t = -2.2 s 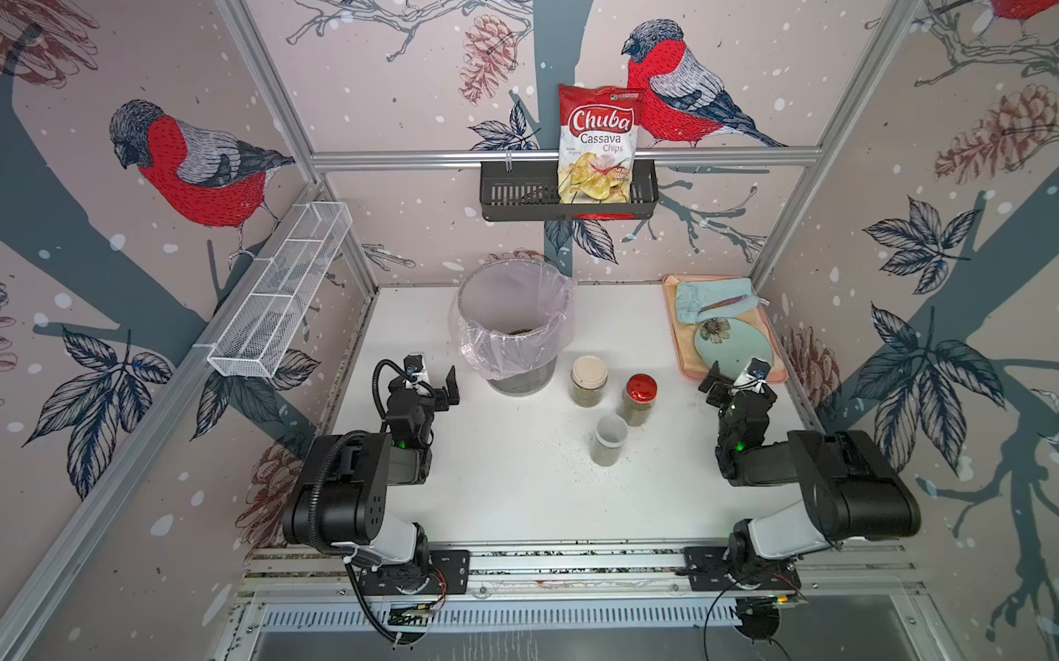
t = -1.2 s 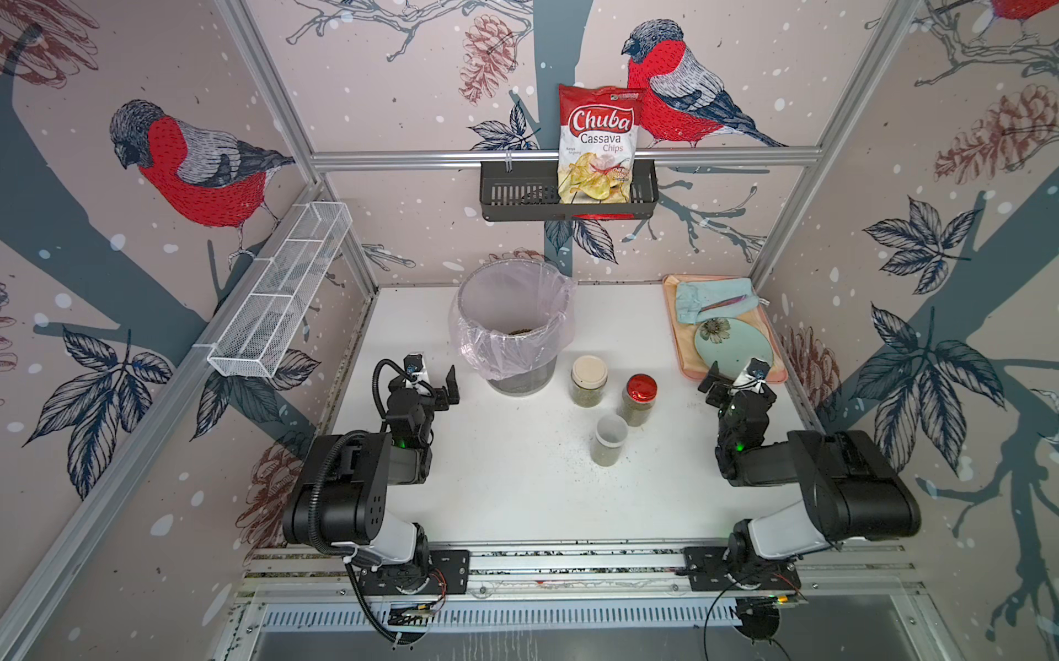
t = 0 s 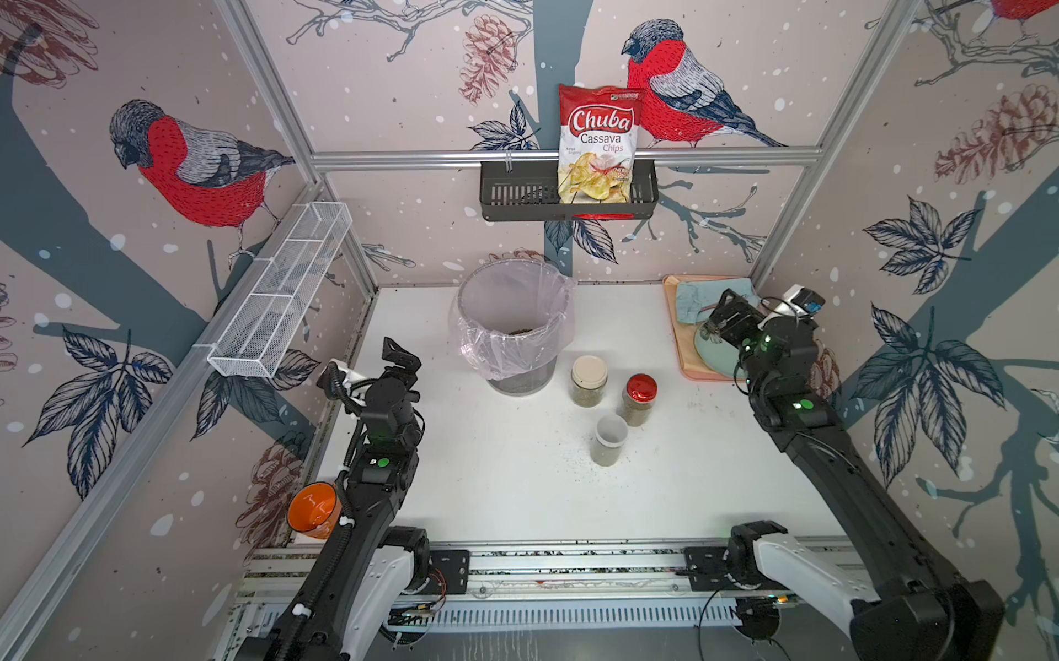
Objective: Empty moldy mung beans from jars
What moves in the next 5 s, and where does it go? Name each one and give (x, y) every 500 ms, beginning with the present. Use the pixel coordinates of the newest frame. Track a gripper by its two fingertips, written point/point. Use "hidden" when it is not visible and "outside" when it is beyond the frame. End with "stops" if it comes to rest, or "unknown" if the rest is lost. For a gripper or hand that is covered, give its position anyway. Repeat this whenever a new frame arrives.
robot's left gripper: (360, 376)/(388, 340) (398, 327)/(438, 304) (440, 319)/(487, 320) (458, 327)/(503, 339) stops
robot's right gripper: (726, 293)/(762, 319) (661, 267)/(703, 280) (599, 342)/(639, 336) (594, 412)/(632, 404) (591, 428)/(633, 418) (594, 429)/(637, 421) (592, 431)/(631, 424) (589, 437)/(624, 430) (591, 440)/(623, 433) stops

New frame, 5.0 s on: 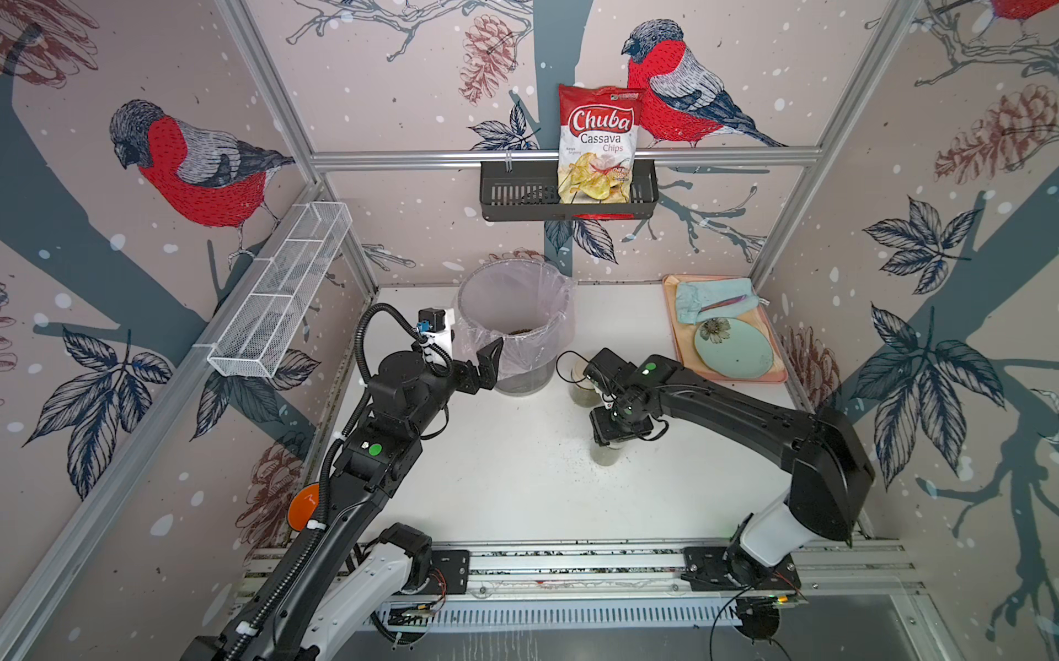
clear jar of mung beans: (609, 441) (602, 413) (595, 386) (593, 375) (590, 376) (586, 381) (580, 388) (575, 394) stops
robot's left gripper: (455, 332)/(500, 340) (459, 326)/(504, 337) (513, 341)/(546, 368) (545, 367)/(566, 403) (552, 370)/(572, 411) (561, 378)/(580, 421) (555, 373)/(576, 417) stops
robot's right gripper: (597, 440)/(622, 434) (590, 414)/(616, 409) (592, 374)/(618, 371) (597, 365)/(622, 363) (594, 368)/(616, 366) (591, 373)/(612, 370) (583, 382)/(604, 378) (575, 394)/(594, 389) stops

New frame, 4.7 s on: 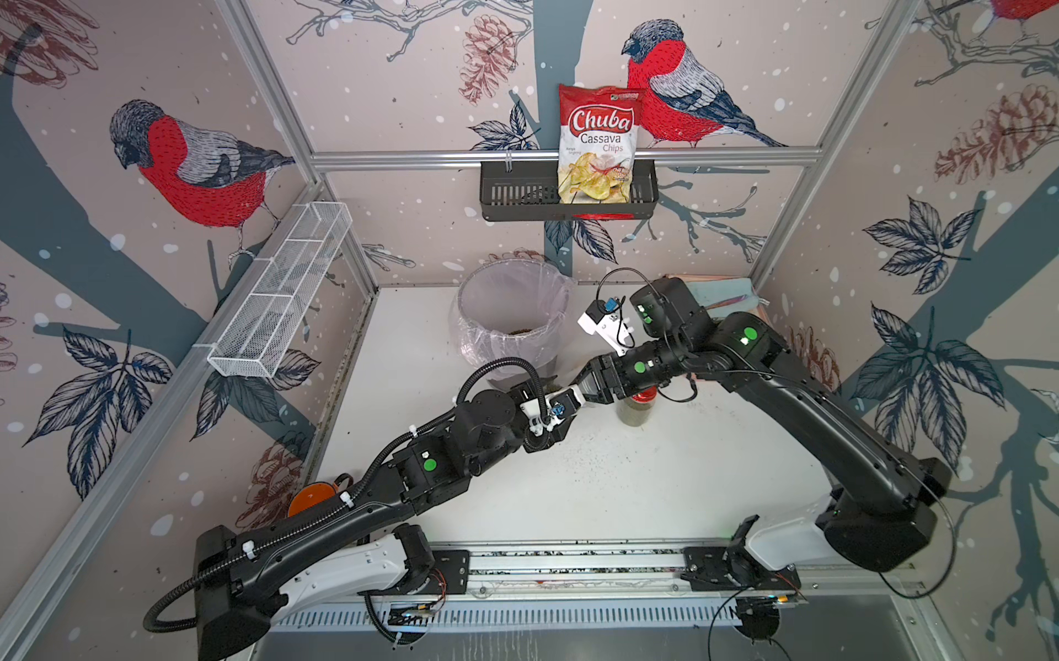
clear jar of mung beans: (571, 397) (572, 392) (572, 392) (572, 393) (571, 397) (569, 397) (570, 397) (573, 397) (580, 399) (586, 401) (592, 403)
robot's right gripper: (568, 392)/(587, 386) (572, 386)/(593, 381) (573, 387)/(594, 382) (572, 391)/(593, 385) (571, 392)/(592, 386) (569, 390)/(589, 385) (565, 391)/(590, 384) (564, 385)/(592, 377) (569, 384)/(601, 376) (564, 382)/(596, 375) (551, 360)/(578, 356)

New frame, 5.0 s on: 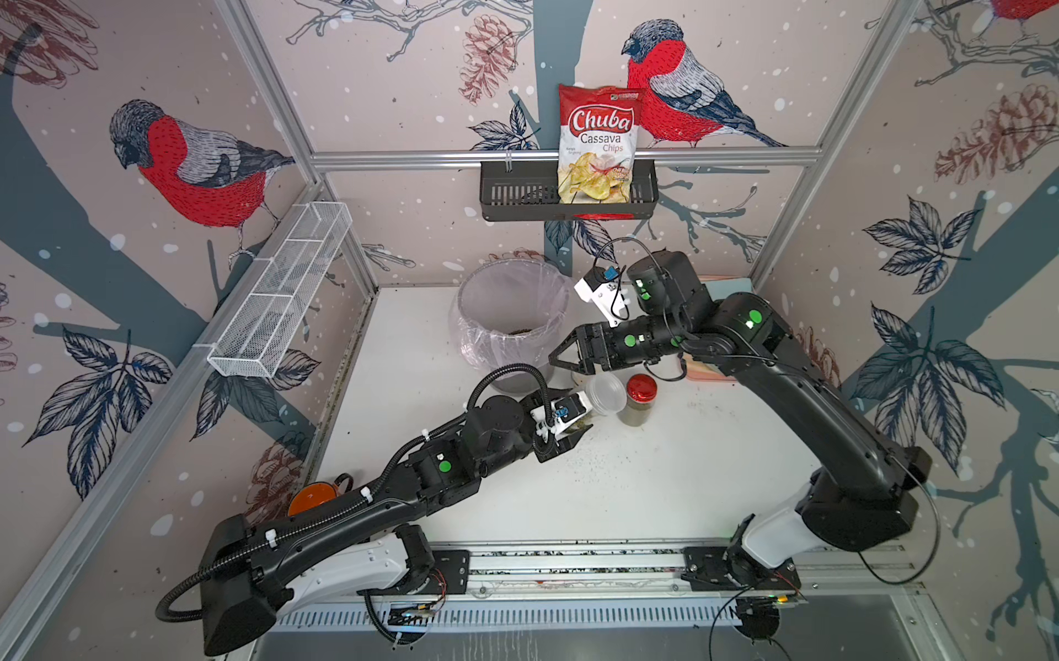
robot's left gripper: (573, 392)/(589, 423) (573, 392)/(589, 423) (568, 384)/(586, 413) (557, 375)/(576, 402) stops
robot's right gripper: (551, 359)/(578, 356) (572, 332)/(602, 330) (588, 345)/(619, 342) (587, 354)/(618, 351) (593, 352)/(623, 351) (586, 357)/(616, 356) (580, 365)/(609, 364) (581, 367)/(607, 366) stops

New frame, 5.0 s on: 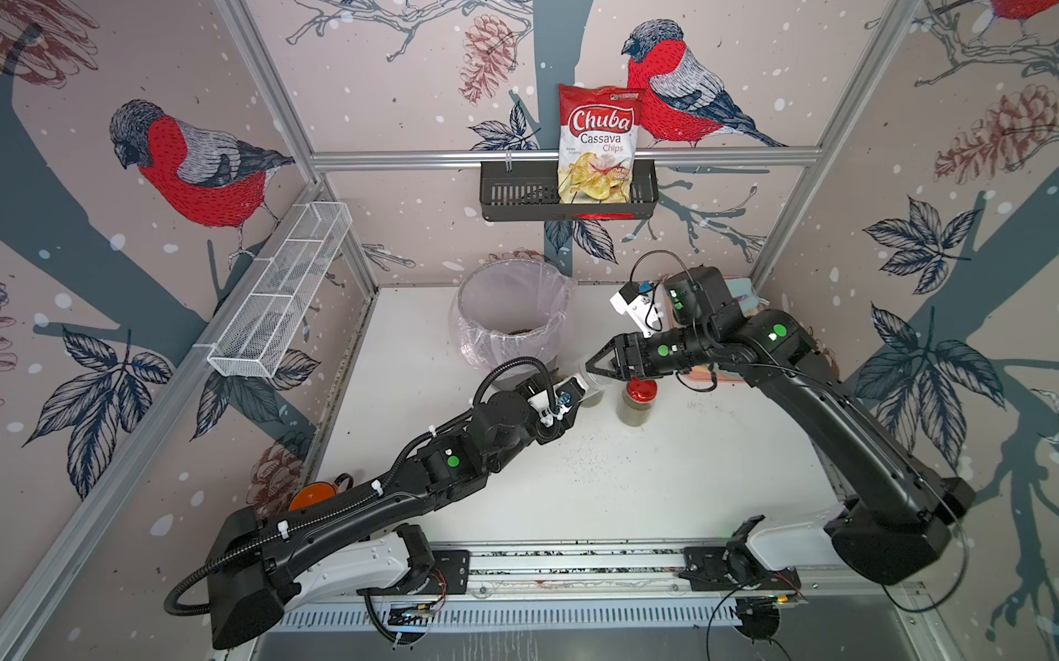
translucent jar lid: (596, 375) (596, 375) (595, 374) (594, 373) (593, 373) (592, 372) (594, 370) (599, 369) (604, 368) (605, 363) (609, 351)
robot's right gripper: (588, 366)/(608, 366) (584, 373)/(609, 369) (584, 372)/(611, 368) (586, 375)/(613, 371) (579, 373)/(606, 368) (581, 374)/(603, 370) (584, 377)/(603, 368) (590, 380)/(606, 364) (587, 376)/(600, 353) stops

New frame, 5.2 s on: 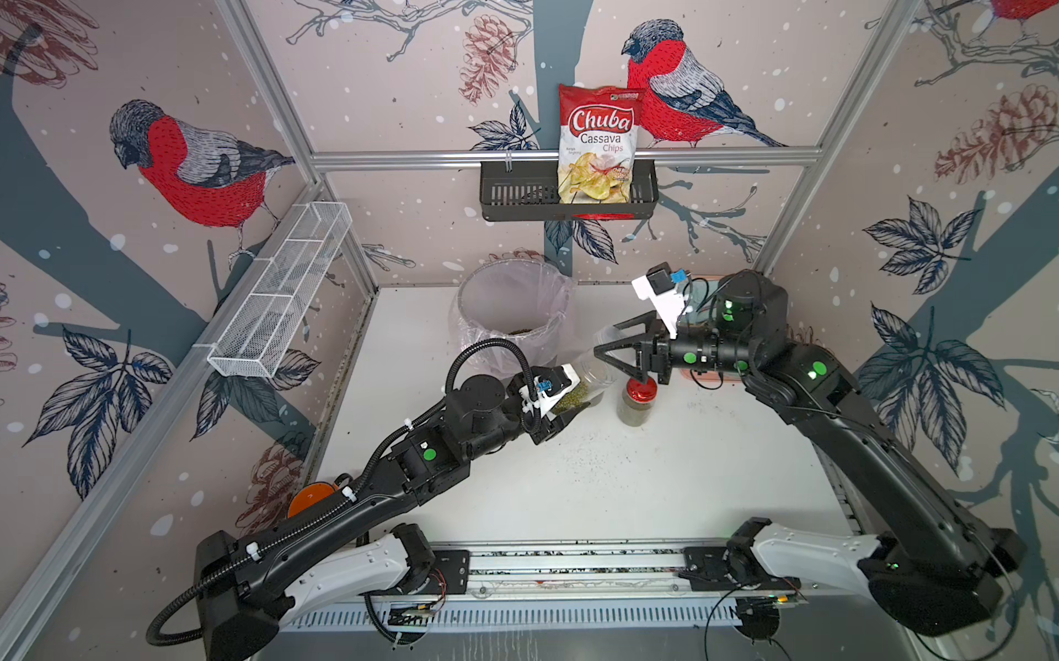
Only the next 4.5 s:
clear jar of mung beans: (582, 383) (579, 374) (574, 362) (567, 352) (556, 350) (555, 342) (547, 322) (528, 294) (502, 278) (490, 273)
translucent jar lid: (611, 345) (634, 309) (626, 308) (619, 309) (619, 319) stops
robot's left gripper: (567, 371)/(586, 401) (563, 359)/(583, 389) (552, 347)/(575, 374) (546, 345)/(569, 371) (535, 345)/(560, 371) (530, 339)/(556, 364) (518, 320)/(544, 343) (502, 296)/(529, 316) (468, 275)/(495, 292) (448, 271)/(475, 288)
robot's right gripper: (595, 351)/(605, 334) (630, 279)/(647, 280) (611, 293)/(631, 297) (608, 305)/(628, 309) (606, 316)/(630, 319) (606, 304)/(633, 308) (616, 276)/(646, 281) (639, 284)/(671, 291) (656, 277)/(689, 285) (651, 279)/(683, 287)

